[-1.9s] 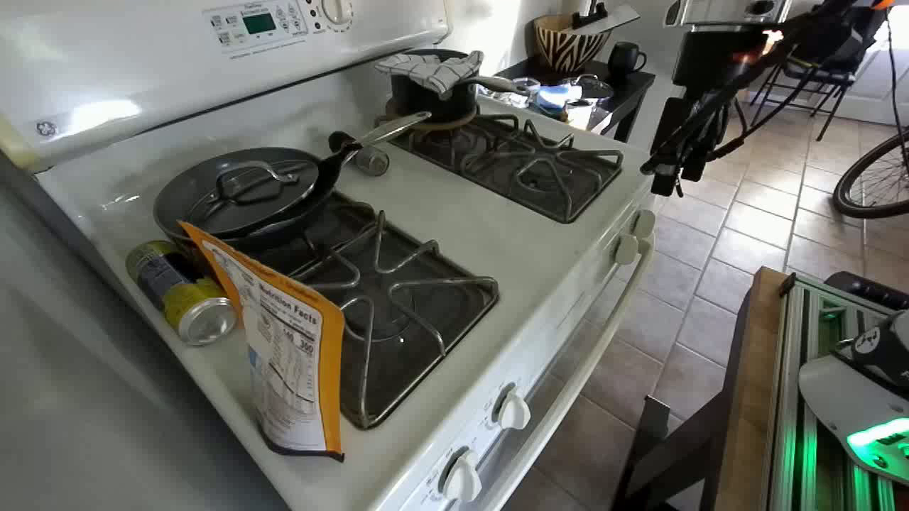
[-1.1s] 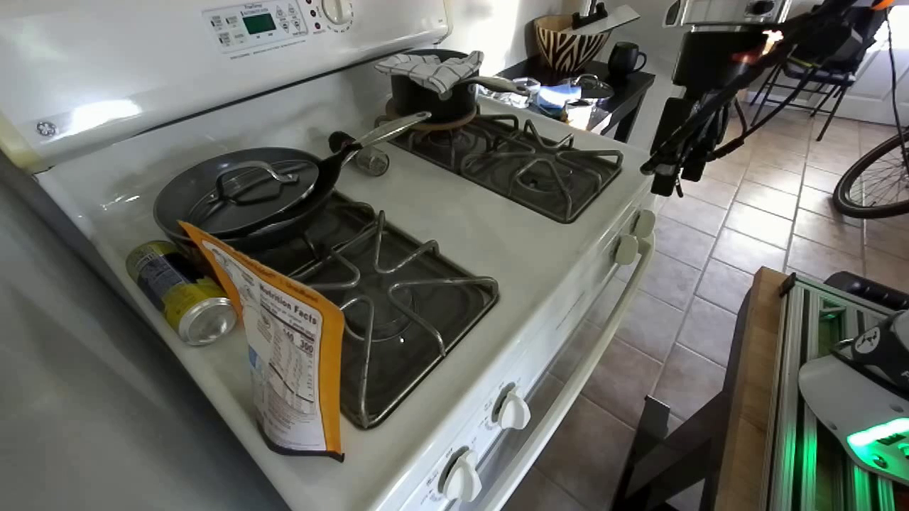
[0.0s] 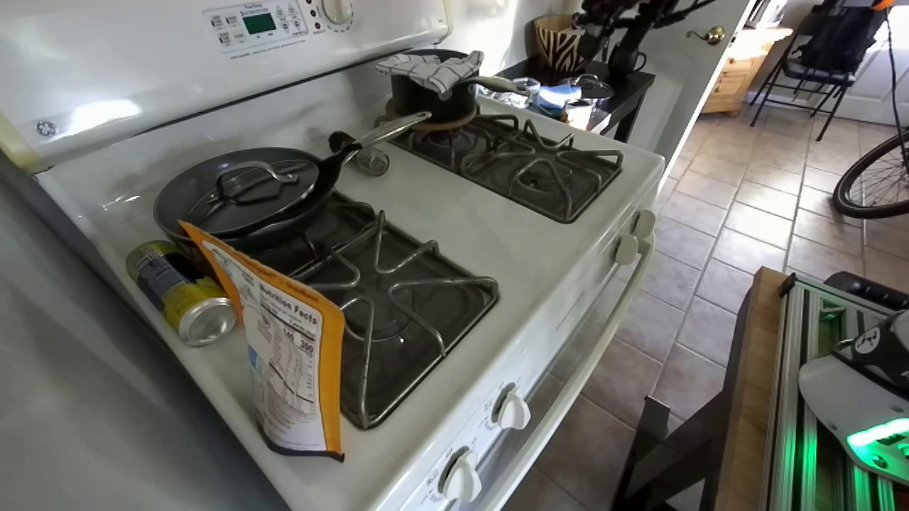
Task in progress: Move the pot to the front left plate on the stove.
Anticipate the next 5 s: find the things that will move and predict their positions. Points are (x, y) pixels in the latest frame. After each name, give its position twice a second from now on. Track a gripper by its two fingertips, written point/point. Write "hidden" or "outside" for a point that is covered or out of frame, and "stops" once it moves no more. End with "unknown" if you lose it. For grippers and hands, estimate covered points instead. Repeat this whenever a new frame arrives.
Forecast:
gripper: (625, 51)/(586, 59) (607, 23)/(565, 25) (551, 42)/(507, 41) (514, 73)/(472, 76) (496, 90)/(454, 96) (500, 96)/(458, 103) (489, 106)/(464, 110) (475, 108)/(474, 108) (468, 97)/(468, 97) (484, 90)/(484, 90) (507, 83)/(506, 83)

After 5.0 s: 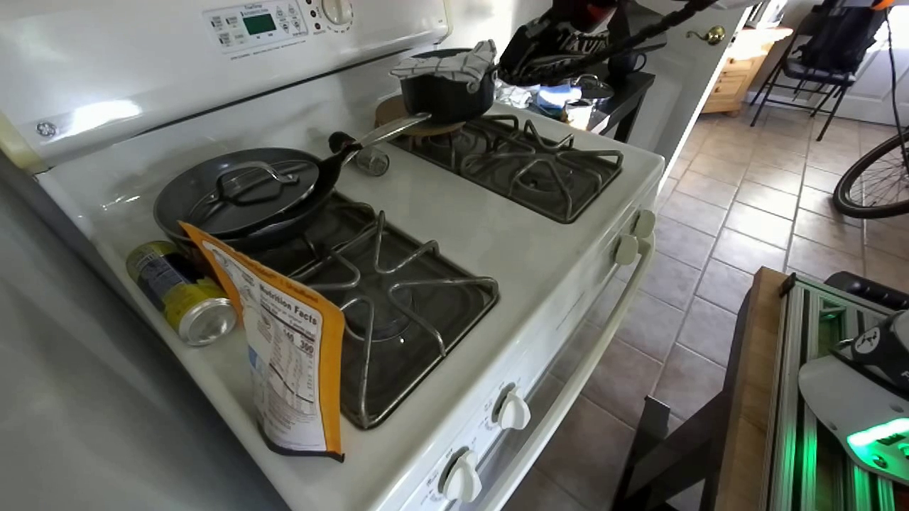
black pot with metal handle: (450, 85) (457, 64) (456, 40) (423, 28) (407, 43) (408, 85) (412, 144) (399, 185) (372, 199) (369, 228) (376, 238)
white checkered towel: (447, 65) (455, 42) (454, 14) (436, 2) (434, 10) (438, 50) (439, 116) (425, 160) (399, 175) (395, 204) (399, 216)
gripper: (507, 83)/(506, 83) (519, 67)/(519, 67) (535, 30)/(535, 30) (531, 6)/(531, 6) (531, 4)/(531, 5) (550, 84)/(550, 84) (553, 119)/(553, 120) (518, 122)/(518, 122) (500, 143)/(501, 143) (490, 168)/(490, 168) (493, 182)/(493, 183)

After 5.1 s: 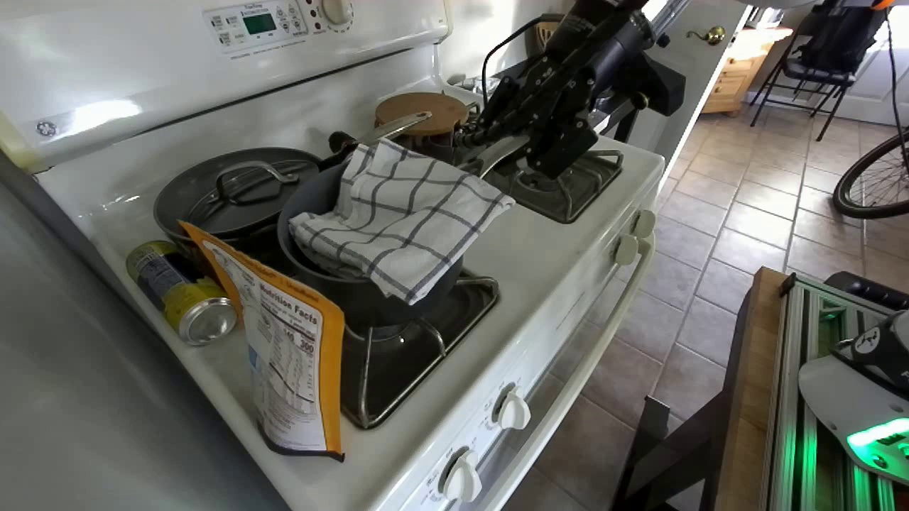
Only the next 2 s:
black pot with metal handle: (378, 238) (376, 246) (374, 254) (363, 258) (358, 260)
white checkered towel: (401, 217) (398, 226) (395, 234) (385, 237) (380, 239)
gripper: (491, 182)/(492, 182) (487, 191)/(487, 192) (482, 198)/(482, 198) (474, 198)/(475, 199) (454, 171)/(479, 191)

